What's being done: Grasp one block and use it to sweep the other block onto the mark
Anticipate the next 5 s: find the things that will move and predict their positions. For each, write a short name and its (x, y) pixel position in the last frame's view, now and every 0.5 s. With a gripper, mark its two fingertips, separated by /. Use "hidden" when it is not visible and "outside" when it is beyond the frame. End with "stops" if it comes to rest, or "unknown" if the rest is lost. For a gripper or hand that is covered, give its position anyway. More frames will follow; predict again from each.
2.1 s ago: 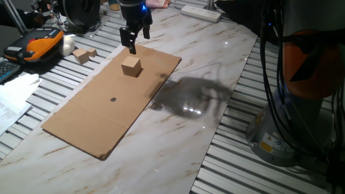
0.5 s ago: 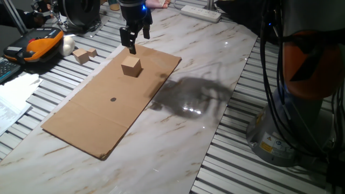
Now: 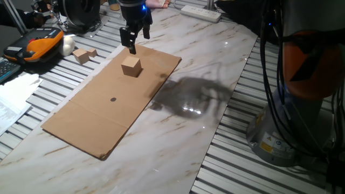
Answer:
gripper: (134, 52)/(147, 38) (134, 52)/(147, 38) (136, 52)/(145, 42) (139, 50)/(143, 46) (141, 48)/(141, 48) stops

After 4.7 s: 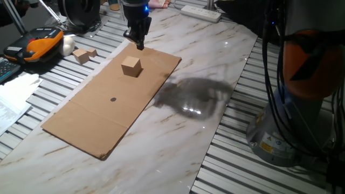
gripper: (141, 48)/(141, 48) (140, 47)/(140, 47) (132, 41)/(132, 41) (127, 45)/(129, 43) (126, 50)/(132, 44) (126, 55)/(136, 46) (127, 60)/(136, 50) stops

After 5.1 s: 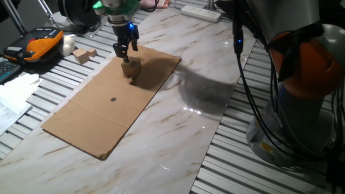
gripper: (127, 60)/(135, 50) (127, 61)/(135, 50) (127, 61)/(135, 51) (126, 64)/(134, 54) (127, 66)/(134, 56) (126, 67)/(134, 57) (127, 67)/(133, 58) (127, 67)/(133, 59) (126, 69)/(132, 60) (125, 70)/(131, 62) (123, 72)/(130, 63)

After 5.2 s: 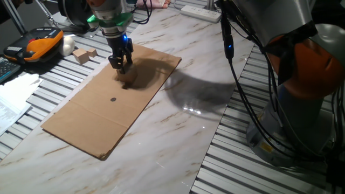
large wooden cube: (127, 73) (126, 75) (125, 78) (124, 81) (123, 83) (122, 85) (121, 88) (120, 90) stops
gripper: (123, 72)/(129, 64) (121, 75)/(128, 66) (120, 77)/(128, 68) (119, 80)/(127, 71) (118, 83)/(126, 74) (117, 85)/(125, 76) (115, 88)/(124, 78) (113, 90)/(123, 81) stops

